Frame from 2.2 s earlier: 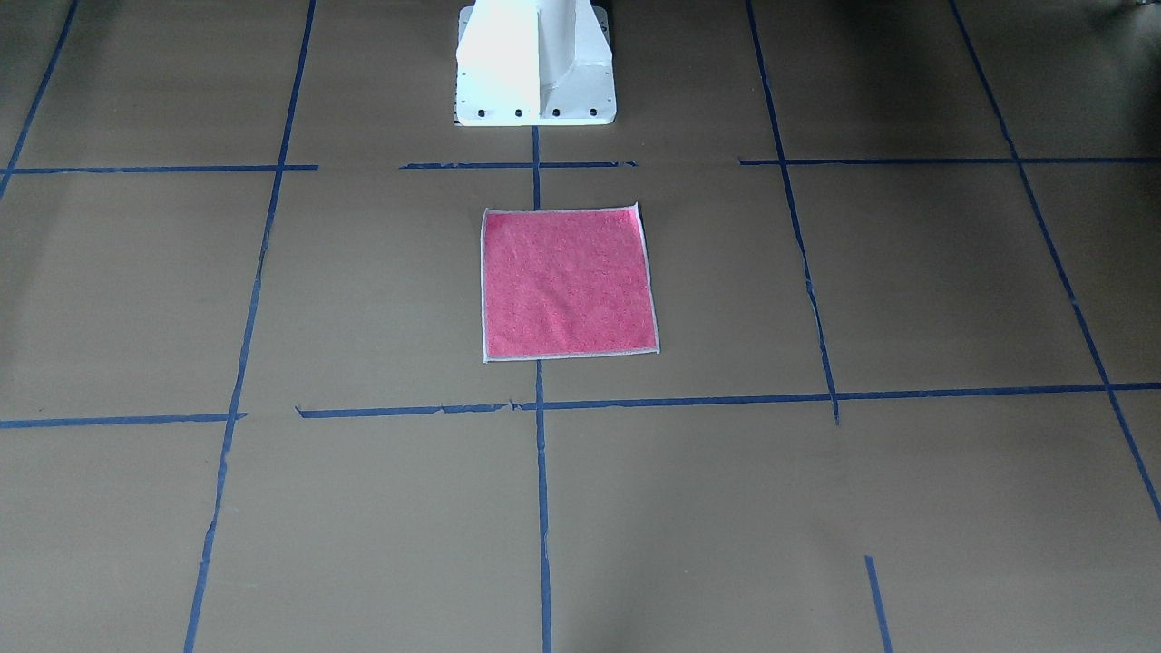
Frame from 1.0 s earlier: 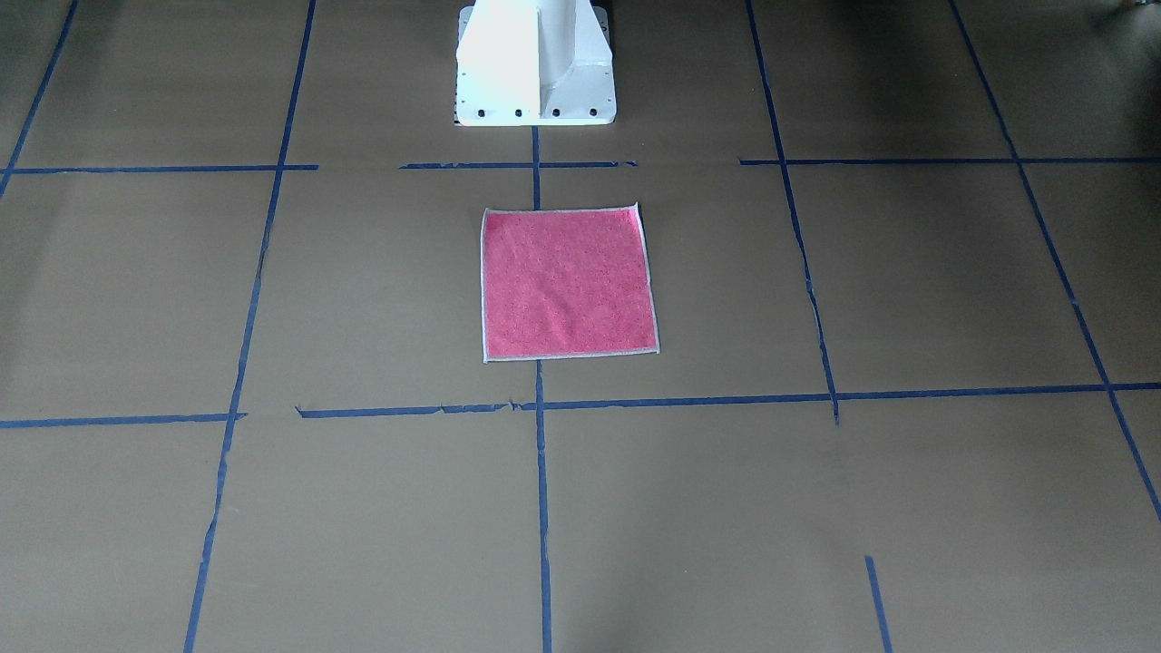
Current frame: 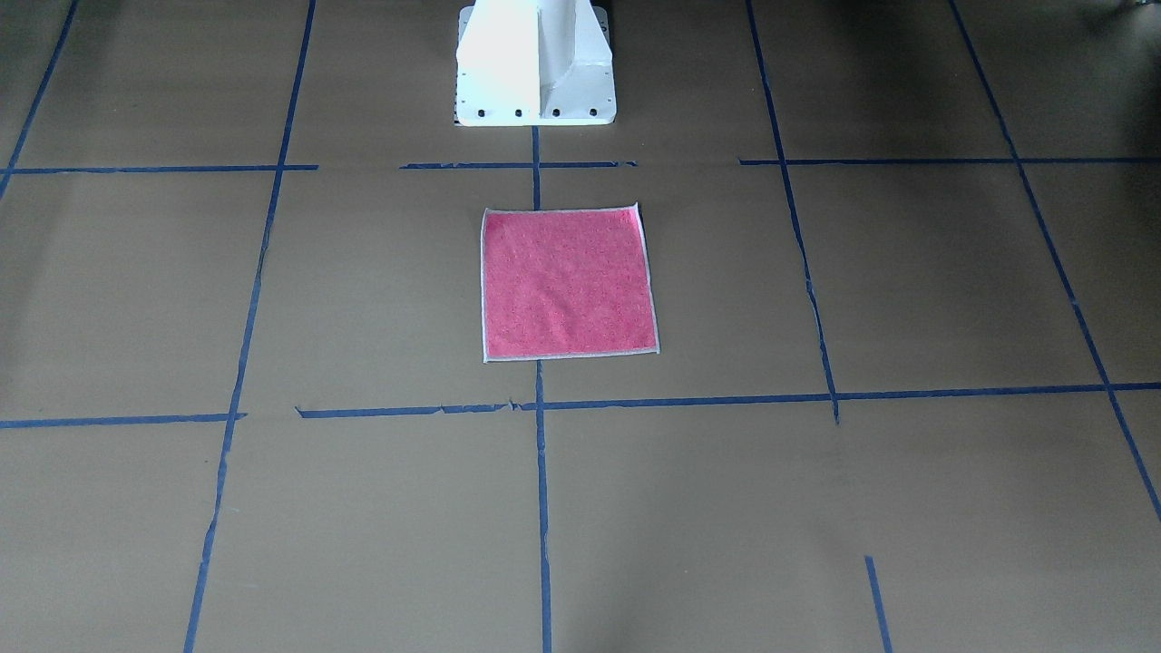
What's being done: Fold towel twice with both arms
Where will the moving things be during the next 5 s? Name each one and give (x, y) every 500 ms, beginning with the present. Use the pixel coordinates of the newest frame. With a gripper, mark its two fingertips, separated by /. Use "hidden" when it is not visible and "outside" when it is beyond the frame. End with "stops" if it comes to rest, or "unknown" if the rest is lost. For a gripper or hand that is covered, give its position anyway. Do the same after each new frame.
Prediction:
robot's left gripper: outside (1006, 272)/(940, 270) (789, 246)/(727, 256) (670, 210)/(616, 224) (645, 202)/(603, 213) (643, 208)/(608, 218) (643, 215)/(618, 223) (638, 218)/(624, 223) (628, 217)/(627, 217) stops
robot's right gripper: outside outside outside outside (39, 280)/outside (89, 275)/(25, 284) (98, 274)/(34, 283) (99, 273)/(35, 283) (173, 265)/(109, 268) (390, 243)/(330, 238) (485, 230)/(430, 224)

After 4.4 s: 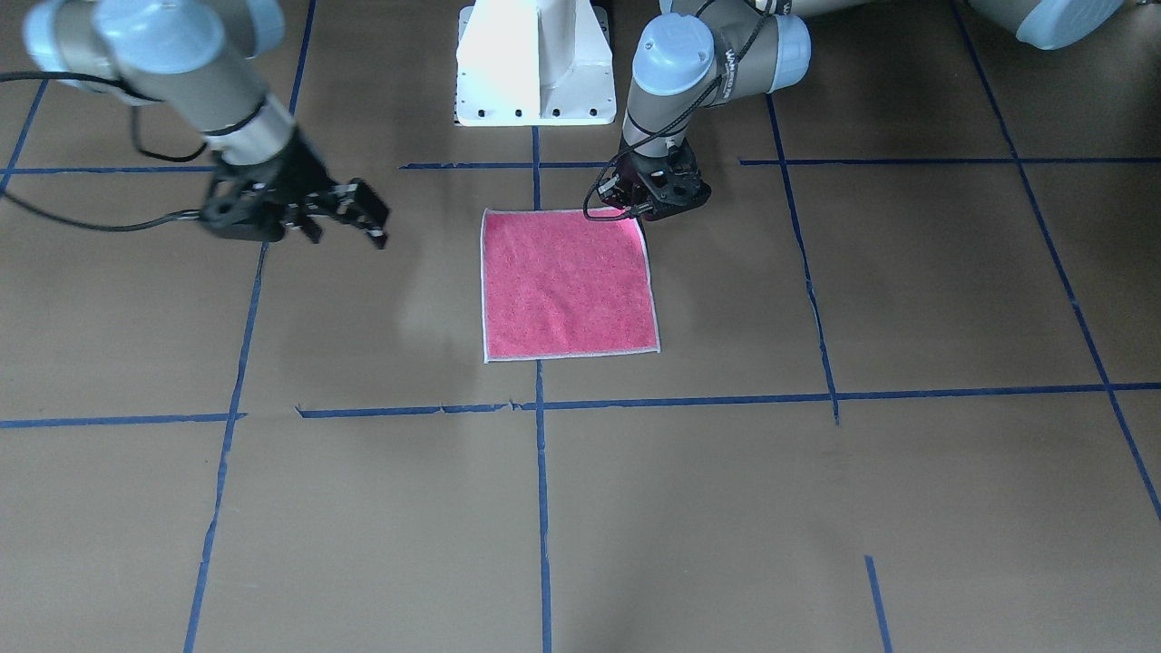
pink and grey towel: (568, 285) (568, 285) (568, 285) (568, 285) (568, 285) (568, 285) (568, 286) (568, 289) (569, 298) (569, 307) (570, 316)
robot's left gripper: (628, 218)/(627, 218) (629, 221)/(628, 221) (627, 222)/(627, 222) (627, 222)/(627, 222) (628, 222)/(628, 223) (630, 222)/(629, 223) (630, 222)/(629, 223) (635, 235)/(635, 235) (632, 260)/(631, 260) (636, 294)/(636, 294) (640, 323)/(640, 323)
robot's right gripper: (351, 248)/(291, 244) (476, 232)/(420, 225) (501, 216)/(452, 211) (504, 208)/(465, 204) (499, 218)/(469, 214) (495, 219)/(477, 217) (488, 217)/(486, 217) (488, 228)/(488, 228) (498, 255)/(498, 255) (502, 297)/(502, 297) (511, 320)/(511, 320)

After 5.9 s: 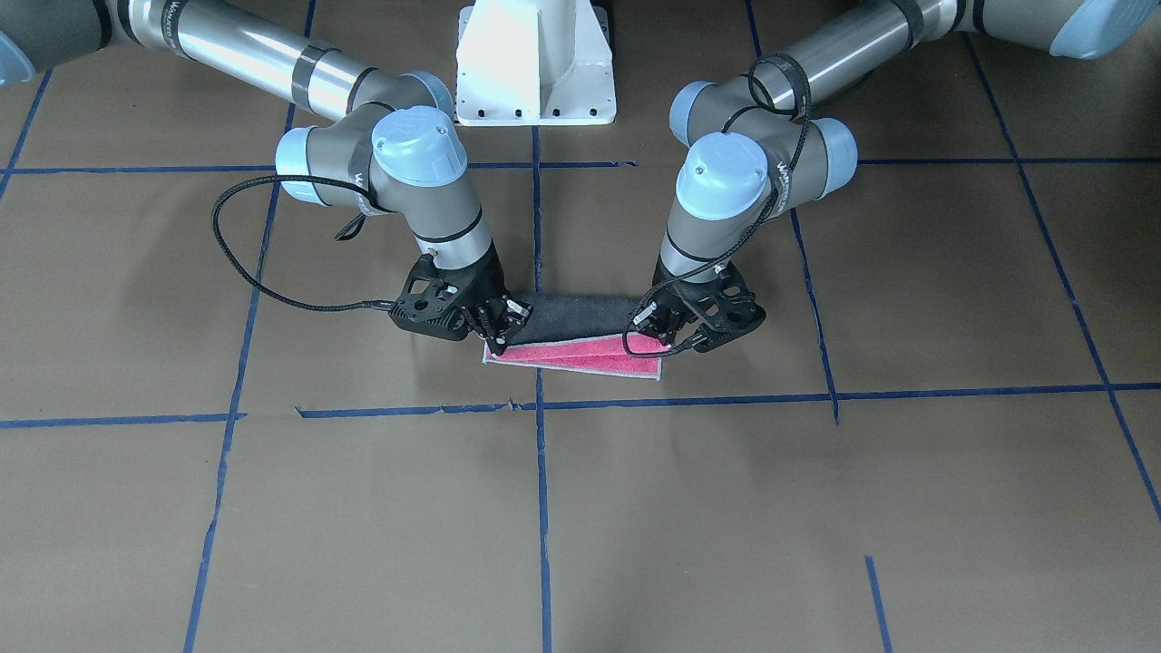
pink and grey towel: (573, 332) (573, 335) (574, 336) (575, 336) (576, 336) (577, 336) (577, 335) (579, 335) (580, 334) (567, 335) (541, 338)
robot's left gripper: (661, 345)/(661, 345) (659, 346)/(656, 347) (693, 336)/(649, 356) (683, 302)/(634, 330) (660, 298)/(631, 317) (664, 304)/(639, 320) (666, 308)/(643, 323) (663, 315)/(646, 326) (654, 319)/(653, 320) (615, 312)/(613, 313) (519, 324)/(518, 325)
robot's right gripper: (500, 351)/(499, 351) (495, 353)/(493, 353) (483, 367)/(441, 357) (446, 382)/(387, 366) (404, 378)/(338, 363) (393, 373)/(325, 359) (387, 373)/(319, 358) (384, 373)/(316, 358) (379, 372)/(311, 358) (332, 346)/(262, 336) (265, 305)/(197, 297)

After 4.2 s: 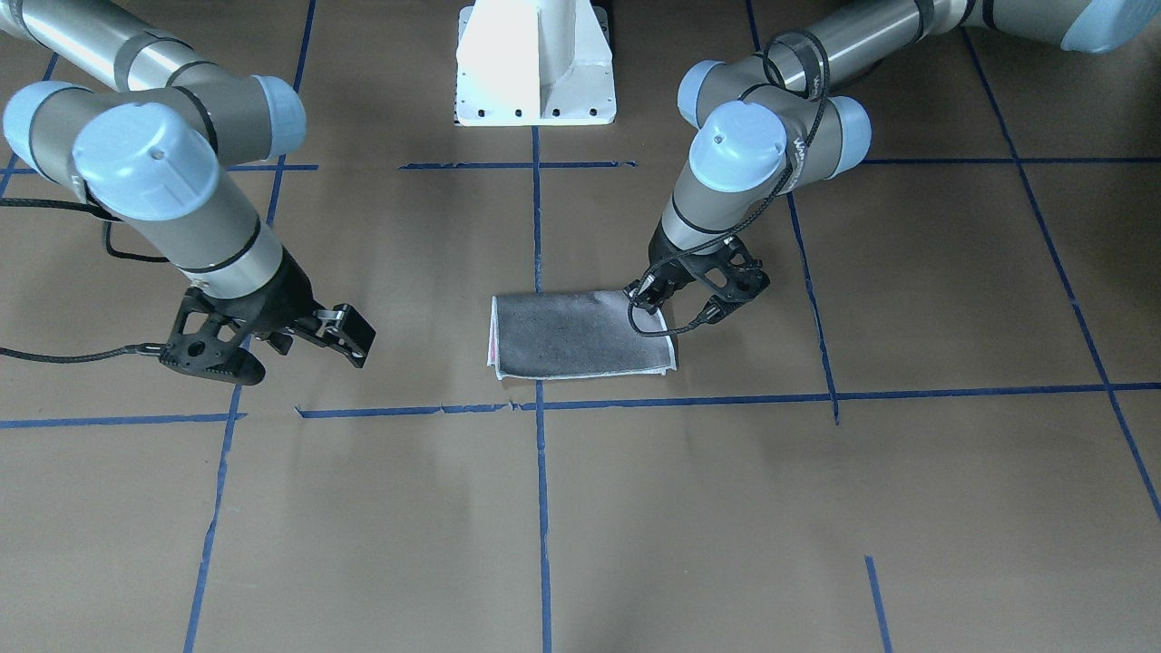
pink and grey towel: (580, 334) (555, 336) (530, 339) (512, 341) stops
robot's left gripper: (646, 313)/(645, 314) (572, 317)/(571, 318) (484, 332)/(483, 333) (472, 325)/(445, 335) (521, 304)/(460, 326) (687, 289)/(628, 309) (940, 260)/(873, 269) outside/(1147, 258) outside outside outside
robot's right gripper: (364, 364)/(295, 352) (299, 326)/(231, 317) (243, 297)/(175, 290) (230, 296)/(161, 289) (203, 296)/(133, 291) (72, 283)/outside outside outside outside stops

